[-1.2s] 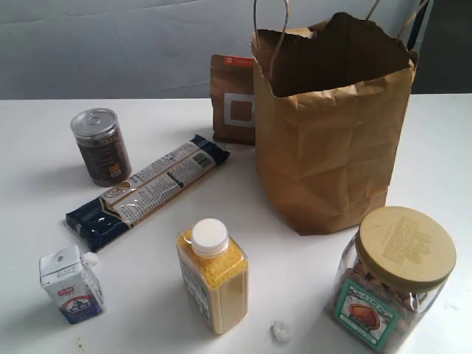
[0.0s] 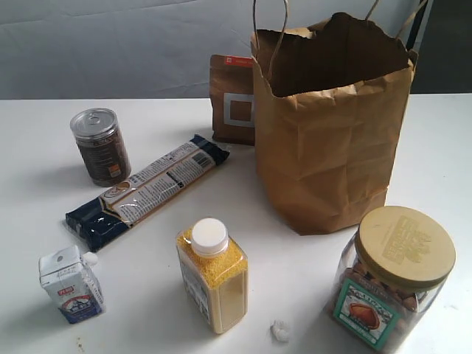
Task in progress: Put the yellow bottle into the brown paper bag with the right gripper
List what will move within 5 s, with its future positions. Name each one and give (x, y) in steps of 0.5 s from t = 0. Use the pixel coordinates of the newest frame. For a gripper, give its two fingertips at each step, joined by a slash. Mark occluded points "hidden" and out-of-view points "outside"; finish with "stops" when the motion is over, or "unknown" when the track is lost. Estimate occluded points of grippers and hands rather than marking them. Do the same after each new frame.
yellow bottle with white cap: (213, 276) (213, 276) (213, 276) (213, 276) (199, 228) (166, 112) (281, 22) (342, 24) (360, 43) hidden hidden
robot's right gripper: outside outside outside outside outside outside outside outside (129, 116)/(179, 90) (120, 74)/(175, 52) (351, 49)/(351, 49)

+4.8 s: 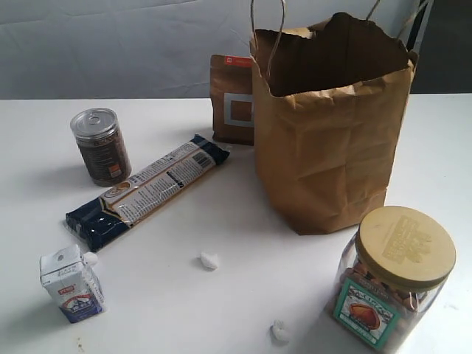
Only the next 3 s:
robot's right gripper: outside (465, 199)/(465, 199) outside stops

